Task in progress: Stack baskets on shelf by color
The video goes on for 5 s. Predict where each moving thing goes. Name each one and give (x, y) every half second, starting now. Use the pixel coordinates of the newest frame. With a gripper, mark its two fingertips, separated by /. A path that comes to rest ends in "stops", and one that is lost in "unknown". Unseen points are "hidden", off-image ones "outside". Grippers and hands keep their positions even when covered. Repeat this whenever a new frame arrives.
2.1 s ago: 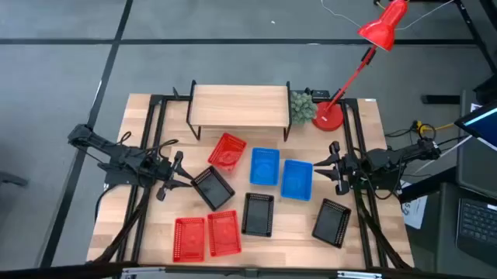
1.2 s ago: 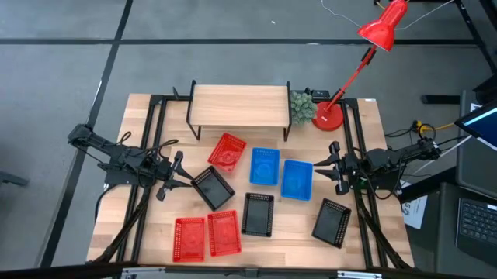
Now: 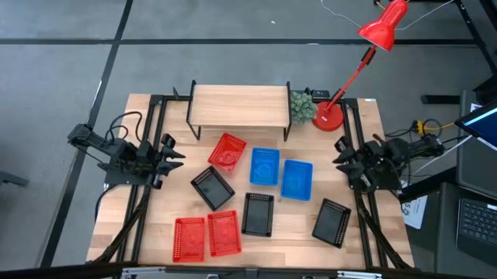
blue plastic basket: (265, 166) (265, 166) (265, 166) (265, 165) (266, 141) (267, 111) (269, 100) (271, 102) stops
red plastic basket: (228, 152) (228, 152) (228, 152) (228, 152) (228, 152) (228, 152) (228, 152) (228, 152) (228, 152) (228, 150) (224, 140)
robot's left gripper: (186, 156)/(184, 162) (192, 151)/(191, 158) (197, 153)/(197, 159) (198, 156)/(198, 162) (201, 163)/(201, 168) (211, 165)/(211, 170) (224, 160)/(224, 165) (225, 164)/(224, 169) (223, 166)/(222, 171) (223, 164)/(223, 164) (222, 158)/(222, 158)
robot's right gripper: (334, 167)/(331, 162) (296, 186)/(297, 181) (269, 188)/(269, 183) (268, 185)/(268, 181) (262, 174)/(262, 174) (263, 122)/(263, 122) (276, 119)/(276, 119) (275, 119)/(275, 118) (275, 122)/(276, 115) (274, 128)/(276, 120) (283, 177)/(284, 168)

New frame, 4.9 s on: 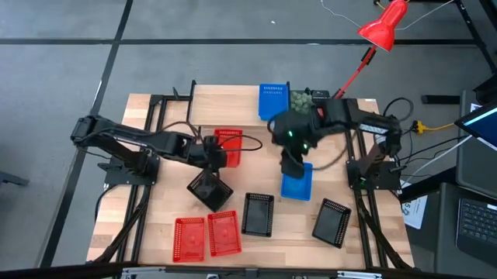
red plastic basket: (228, 148) (210, 106) (208, 105) stops
black plastic basket: (332, 223) (332, 223) (332, 223) (332, 223) (332, 225) (330, 227) (328, 229) (326, 224) (326, 222) (285, 167) (248, 112)
robot's left gripper: (224, 165)/(224, 165) (208, 122)/(208, 122) (206, 118)/(206, 119) (207, 114)/(207, 119) (210, 116)/(210, 121) (212, 141)/(211, 146) (213, 147)/(213, 152) (211, 175)/(211, 180) (193, 223)/(193, 228) (189, 264)/(188, 269) (191, 263)/(190, 268)
robot's right gripper: (281, 167)/(282, 159) (298, 205)/(301, 196) (299, 222)/(302, 214) (307, 233)/(311, 225) (325, 242)/(329, 234) (330, 246)/(334, 238) (332, 253)/(335, 245) (329, 245)/(331, 239) (322, 239)/(322, 239) (282, 190)/(282, 190) (239, 128)/(239, 128)

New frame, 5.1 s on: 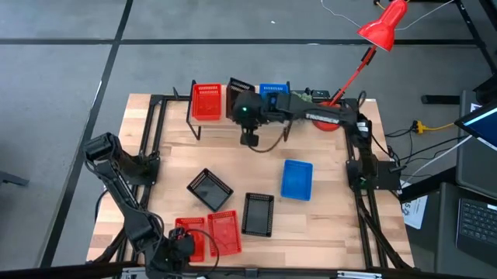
red plastic basket: (189, 239) (188, 237) (188, 234) (188, 232) stops
robot's left gripper: (191, 264)/(190, 268) (189, 264)/(189, 268) (190, 263)/(190, 268) (190, 263)/(190, 268) (189, 262)/(189, 266) (189, 262)/(189, 266) (190, 262)/(190, 266) (190, 261)/(190, 266) (190, 260)/(190, 264) (193, 261)/(192, 266) (197, 253)/(196, 258)
robot's right gripper: (240, 124)/(240, 124) (243, 119)/(243, 119) (244, 122)/(244, 122) (241, 123)/(242, 119) (241, 119)/(243, 116) (238, 120)/(240, 116) (249, 135)/(249, 132) (250, 126)/(250, 122) (245, 139)/(245, 134) (275, 189)/(274, 184) (297, 219)/(297, 214)

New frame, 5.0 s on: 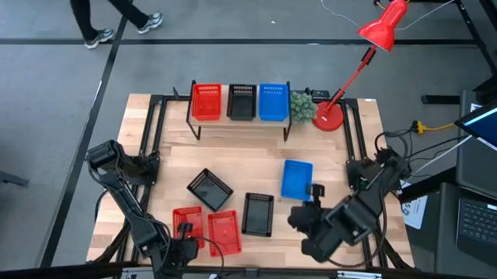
red plastic basket: (189, 228) (189, 226) (189, 225) (188, 223) (189, 221) (190, 207) (193, 175) (199, 135) (204, 95) (206, 98) (207, 99)
robot's left gripper: (197, 253)/(196, 258) (203, 250)/(202, 254) (197, 246)/(197, 251) (193, 242)/(192, 247) (189, 239)/(189, 243) (191, 243)/(191, 243) (195, 146)/(195, 146) (198, 112)/(198, 112) (204, 112)/(204, 112) (205, 110)/(205, 113) (204, 106)/(204, 112)
robot's right gripper: (297, 219)/(297, 214) (303, 224)/(304, 218) (301, 225)/(302, 220) (288, 234)/(289, 228) (297, 207)/(298, 202) (293, 202)/(294, 197) (277, 209)/(278, 205) (265, 215)/(265, 210) stops

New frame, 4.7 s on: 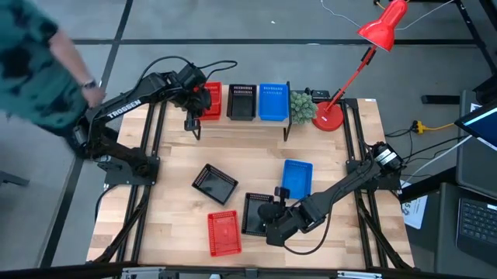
black plastic basket: (258, 215) (258, 215) (258, 215) (258, 215) (255, 210) (264, 121) (249, 101) (243, 96) (243, 100) stops
robot's left gripper: (205, 109)/(205, 113) (205, 107)/(205, 113) (208, 108)/(208, 114) (207, 111)/(208, 117) (199, 132)/(200, 138) (193, 160)/(194, 167) (208, 174)/(210, 181) (208, 171)/(210, 177) (208, 171)/(210, 177) (208, 171)/(210, 178) (218, 178)/(220, 184)
robot's right gripper: (265, 217)/(265, 212) (265, 217)/(266, 213) (261, 230)/(262, 226) (263, 239)/(263, 235) (260, 231)/(260, 231) (264, 144)/(264, 144) (249, 113)/(249, 113) (247, 112)/(247, 112) (247, 113)/(247, 111) (245, 115)/(245, 109) (263, 161)/(263, 156)

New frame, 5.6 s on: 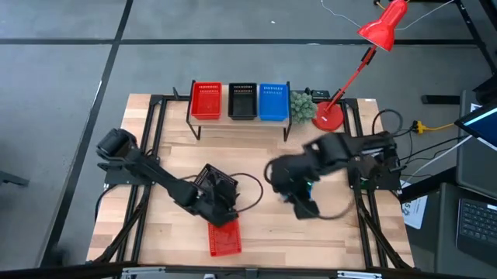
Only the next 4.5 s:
black plastic basket: (215, 184) (215, 184) (215, 184) (232, 157) (239, 118) (238, 88) (243, 95) (243, 98) stops
robot's left gripper: (239, 189)/(241, 194) (236, 187)/(239, 192) (231, 193)/(234, 197) (238, 189)/(238, 189) (231, 122)/(231, 122) (239, 108)/(239, 108) (243, 111)/(243, 111) (244, 109)/(243, 112) (246, 101)/(246, 106) (241, 103)/(242, 108)
robot's right gripper: (285, 203)/(283, 196) (307, 225)/(303, 217) (312, 232)/(309, 224) (310, 230)/(308, 221) (309, 227)/(306, 219) (307, 225)/(306, 216) (305, 221)/(304, 212) (305, 221)/(304, 212) (304, 221)/(303, 213) (302, 228)/(302, 219)

